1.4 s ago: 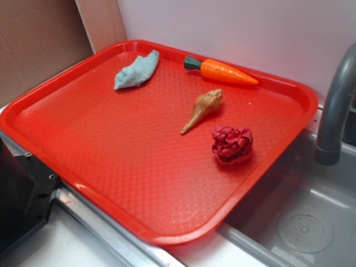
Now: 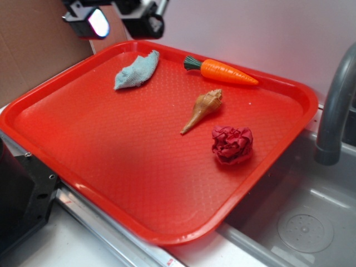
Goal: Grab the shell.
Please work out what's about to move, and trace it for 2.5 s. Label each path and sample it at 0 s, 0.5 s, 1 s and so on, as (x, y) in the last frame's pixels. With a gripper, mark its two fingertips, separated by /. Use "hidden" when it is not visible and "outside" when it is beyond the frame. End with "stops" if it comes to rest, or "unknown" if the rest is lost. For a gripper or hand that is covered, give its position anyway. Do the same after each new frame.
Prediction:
tan spiral seashell: (205, 108) (205, 108) (206, 107) (211, 104) (187, 78) (134, 21)
robot's right gripper: (110, 25)/(153, 20) (158, 66)/(201, 66) (189, 91)/(230, 97) (206, 91)/(238, 96) (187, 66)/(217, 75) (136, 14)/(165, 15)

